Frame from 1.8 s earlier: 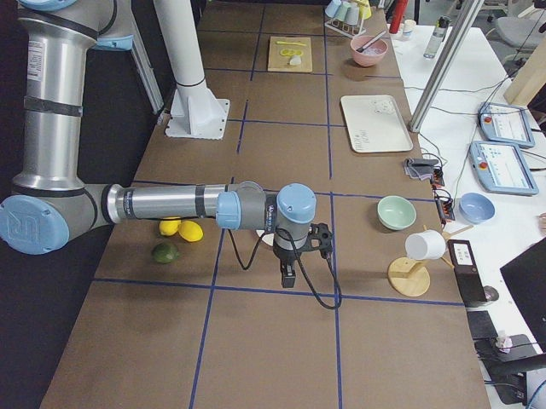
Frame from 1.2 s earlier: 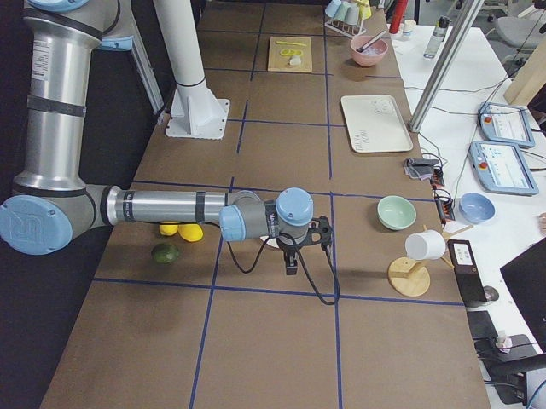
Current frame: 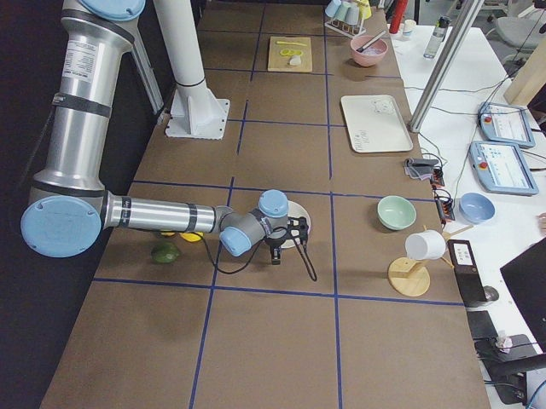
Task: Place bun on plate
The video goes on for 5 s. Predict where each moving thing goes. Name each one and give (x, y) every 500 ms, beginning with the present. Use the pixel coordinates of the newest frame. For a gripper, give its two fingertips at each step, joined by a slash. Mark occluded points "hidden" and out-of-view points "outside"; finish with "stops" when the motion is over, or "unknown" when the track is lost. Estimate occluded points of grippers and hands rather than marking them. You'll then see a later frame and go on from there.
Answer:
round cream plate: (283, 224) (290, 198) (297, 173) (304, 147) (304, 121) (296, 105) (294, 109) (293, 113) stops
robot's right gripper: (276, 241)/(277, 262) (280, 241)/(281, 245) (288, 213)/(289, 214) (305, 165)/(305, 167) (306, 135)/(306, 136) (292, 119)/(292, 120) (289, 123)/(287, 127) (303, 122)/(300, 137) (322, 145)/(325, 163) (316, 200)/(324, 223) (289, 238)/(292, 266)

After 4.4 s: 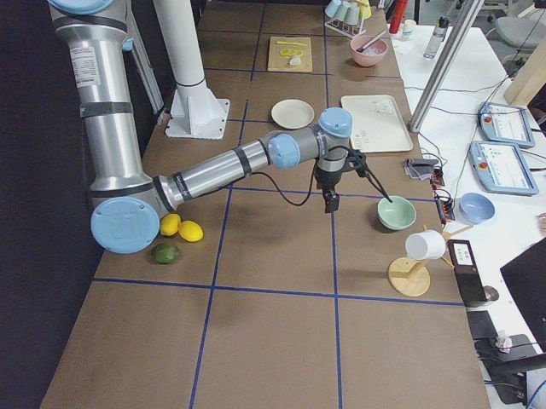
small white bun: (295, 60) (295, 60) (295, 60) (295, 60) (295, 60) (295, 60) (295, 60) (296, 61) (299, 64) (307, 72) (305, 85)
robot's left gripper: outside outside outside (313, 10)/(311, 16) (306, 36)/(306, 44) (299, 54)/(299, 62) (295, 59)/(296, 69) (295, 65)/(295, 68) (300, 69)/(300, 70) (308, 78)/(309, 78) (303, 107)/(303, 108)
robot's right gripper: (319, 191)/(327, 213) (291, 235)/(295, 263) (286, 242)/(288, 271) (287, 241)/(289, 270) stops

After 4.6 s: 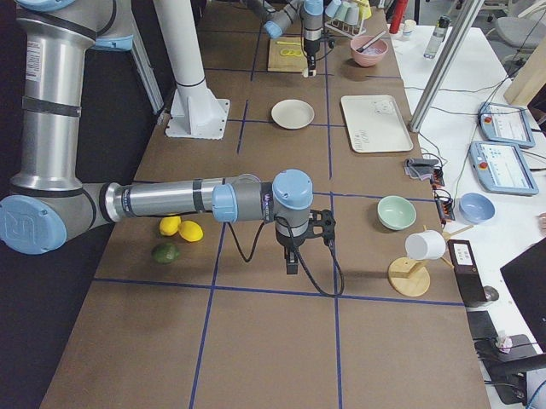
small white bun: (308, 72) (304, 86) (301, 100) (297, 114) stops
robot's left gripper: (308, 80)/(309, 81) (301, 110)/(302, 111) (295, 118)/(296, 122) (294, 111)/(298, 124) (295, 111)/(298, 123) (294, 109)/(297, 122) (298, 90)/(299, 101) (307, 53)/(304, 61) (310, 14)/(306, 21) outside/(300, 4) outside

